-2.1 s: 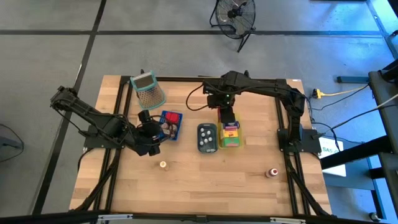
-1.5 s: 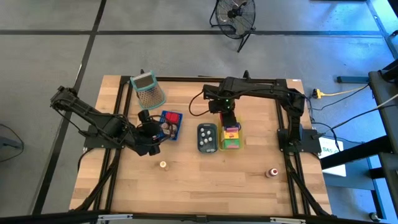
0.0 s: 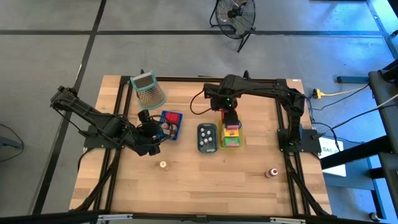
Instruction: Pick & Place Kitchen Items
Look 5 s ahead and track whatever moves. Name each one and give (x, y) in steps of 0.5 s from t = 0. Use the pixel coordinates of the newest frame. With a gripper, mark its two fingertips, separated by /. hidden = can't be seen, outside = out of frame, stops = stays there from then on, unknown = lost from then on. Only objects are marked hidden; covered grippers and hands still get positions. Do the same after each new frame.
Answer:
robot's left gripper: (163, 123)/(167, 135) (163, 123)/(167, 135) (163, 123)/(167, 134) (163, 123)/(166, 134) (163, 123)/(166, 134) (163, 123)/(167, 134) (163, 123)/(167, 134) (163, 122)/(167, 134) (163, 123)/(167, 134) (171, 126)/(172, 138) (175, 137)/(172, 148)
robot's right gripper: (230, 116)/(229, 107) (228, 113)/(228, 104) (227, 108)/(227, 107) (232, 114)/(232, 114) (233, 118)/(233, 118) (230, 110)/(230, 109) (227, 102)/(227, 102) (233, 113)/(234, 112) (235, 134)/(236, 128) (242, 155)/(246, 147) (259, 173)/(267, 168)

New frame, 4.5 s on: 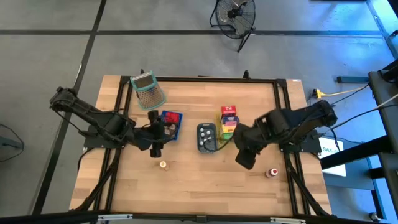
robot's left gripper: (171, 126)/(172, 138) (175, 137)/(172, 148) (172, 147)/(166, 158) (173, 146)/(167, 156) (174, 142)/(169, 152) (176, 142)/(171, 153) (182, 139)/(177, 151) stops
robot's right gripper: (242, 155)/(246, 147) (259, 173)/(267, 168) (266, 178)/(278, 172) (272, 175)/(284, 170) (270, 173)/(281, 168) (271, 175)/(280, 170) (269, 175)/(277, 169) (265, 176)/(274, 170) (265, 177)/(272, 171) (266, 178)/(271, 174) (252, 179)/(256, 175)

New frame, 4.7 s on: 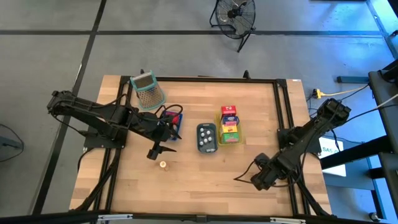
robot's left gripper: (181, 139)/(176, 151) (183, 133)/(179, 145) (178, 129)/(175, 141) (172, 141)/(169, 152) (169, 143)/(168, 155) (170, 141)/(169, 153) stops
robot's right gripper: (264, 179)/(269, 176) (237, 171)/(240, 166) (216, 143)/(218, 137) (213, 142)/(215, 136) (214, 146)/(214, 140) (212, 146)/(212, 140) (212, 147)/(212, 141) (212, 143)/(212, 137) (213, 142)/(214, 137) (213, 142)/(213, 137) (212, 140)/(213, 134)

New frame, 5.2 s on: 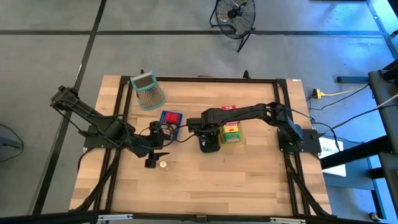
robot's left gripper: (170, 141)/(169, 153) (170, 141)/(169, 153) (170, 141)/(169, 153) (170, 141)/(169, 153) (170, 141)/(169, 153) (171, 141)/(170, 153) (159, 153)/(157, 164) (151, 157)/(148, 169) (149, 167)/(147, 179) (153, 167)/(151, 179) (159, 161)/(159, 172)
robot's right gripper: (212, 140)/(213, 134) (212, 141)/(212, 134) (211, 140)/(212, 132) (211, 142)/(212, 132) (212, 142)/(213, 132) (205, 143)/(205, 132) (198, 154)/(197, 142) (180, 169)/(178, 156) (171, 179)/(169, 166) (167, 198)/(165, 182) (164, 197)/(165, 181)

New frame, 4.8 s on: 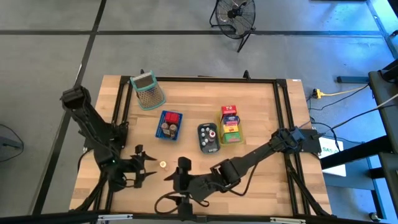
small yellow bottle with cream cap: (164, 166) (164, 166) (165, 165) (165, 164) (166, 169) (170, 173) (171, 176) (171, 182) (171, 185) stops
robot's left gripper: (157, 161)/(156, 172) (162, 159)/(163, 170) (164, 157)/(166, 167) (168, 161)/(169, 167) (169, 167)/(169, 174) (174, 170)/(173, 178) (177, 172)/(175, 179) (174, 185)/(170, 192) stops
robot's right gripper: (164, 196)/(164, 180) (164, 196)/(165, 181) (165, 196)/(166, 180) (166, 195)/(168, 180) (171, 199)/(170, 184) (171, 186)/(171, 171) (173, 183)/(171, 169) (175, 191)/(171, 177) (175, 193)/(169, 179) (172, 194)/(166, 181) (171, 192)/(166, 181)

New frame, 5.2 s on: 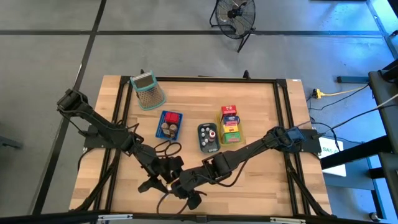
robot's left gripper: (175, 186)/(170, 192) (174, 187)/(170, 192) (178, 184)/(172, 191) (178, 183)/(172, 191) (177, 181)/(172, 189) (178, 171)/(174, 179) (180, 160)/(176, 168) (180, 155)/(177, 163) stops
robot's right gripper: (170, 191)/(167, 182) (170, 190)/(167, 184) (173, 189)/(171, 184) (192, 193)/(190, 187) (203, 181)/(203, 176) (214, 161)/(214, 156) (214, 159)/(214, 153) (213, 142)/(213, 136) stops

